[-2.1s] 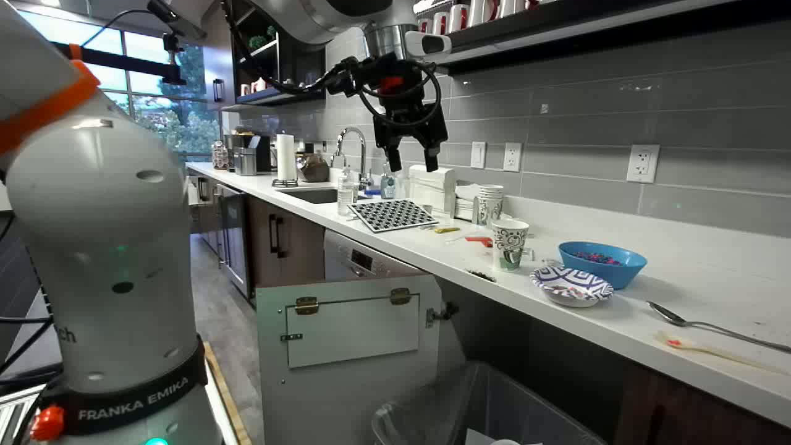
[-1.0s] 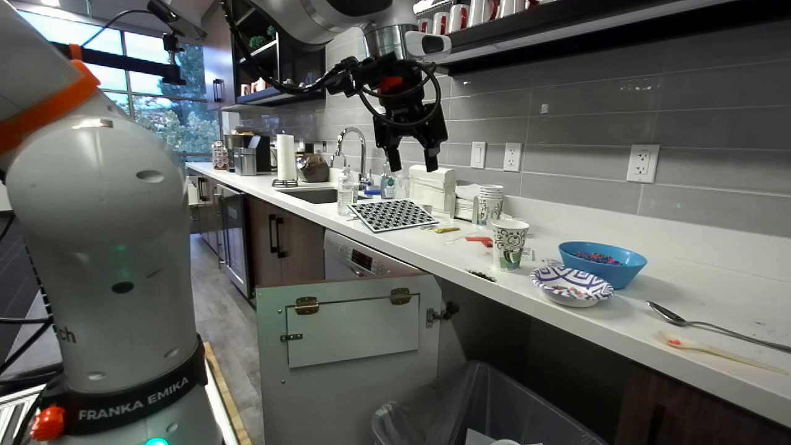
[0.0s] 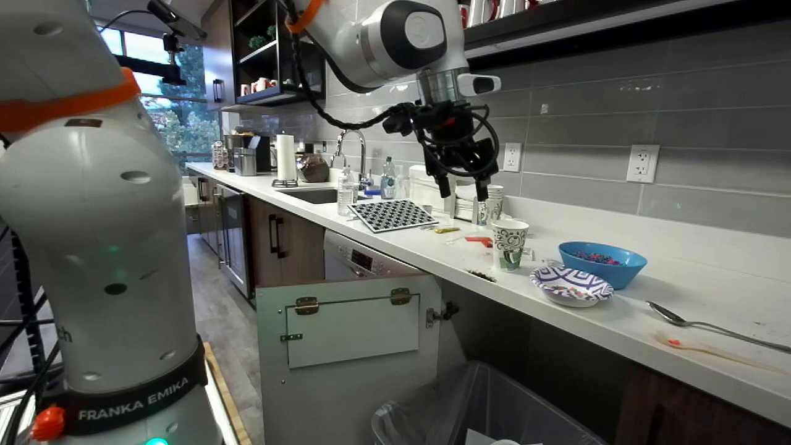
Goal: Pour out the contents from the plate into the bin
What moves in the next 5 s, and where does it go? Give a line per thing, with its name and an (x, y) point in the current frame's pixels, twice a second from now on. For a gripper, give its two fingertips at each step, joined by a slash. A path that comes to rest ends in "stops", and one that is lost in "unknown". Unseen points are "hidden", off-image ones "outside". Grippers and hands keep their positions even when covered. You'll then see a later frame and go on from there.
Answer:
gripper: (483, 199)/(448, 197) (551, 228)/(509, 221) (561, 236)/(518, 227) (571, 277)/(532, 251) (588, 289)/(551, 258) (595, 299)/(558, 268) (597, 302)/(572, 280) (598, 305)/(573, 283) (587, 299)/(579, 292) (586, 298)/(582, 295) (603, 305)/(599, 302)

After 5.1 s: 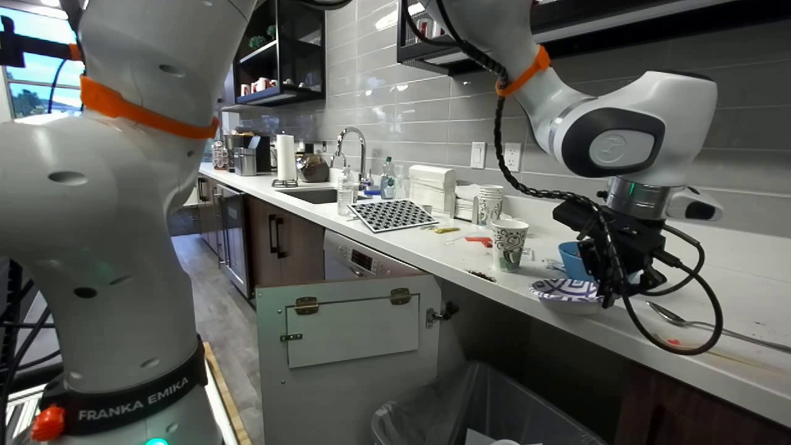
blue and white patterned paper plate: (571, 295) (547, 300) (520, 303) (514, 295) (520, 282) (525, 267) (521, 249) (520, 246) (514, 249) (521, 255) (540, 264)
gripper: (605, 306)/(601, 303) (591, 302)/(585, 300) (562, 292)/(556, 291) (552, 275)/(547, 276) (553, 255)/(548, 257) (551, 234)/(547, 237) (536, 212)/(533, 216) (536, 210)/(533, 214) (537, 217)/(534, 220) (554, 228)/(549, 231) (577, 247)/(572, 248)

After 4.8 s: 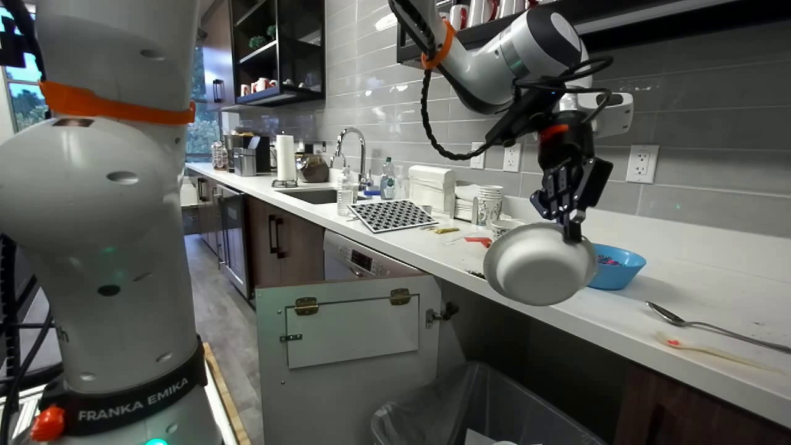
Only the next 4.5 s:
blue and white patterned paper plate: (539, 263) (542, 264) (544, 257) (531, 244) (530, 250) (538, 263) (546, 274) (553, 282) stops
gripper: (576, 240)/(571, 242) (570, 254)/(566, 254) (570, 252)/(567, 250) (548, 243)/(546, 240) (546, 260)/(543, 256) (553, 273)/(550, 269) (564, 284)/(561, 280) (572, 293)/(569, 290) (591, 298)/(572, 277) (614, 268)/(574, 246)

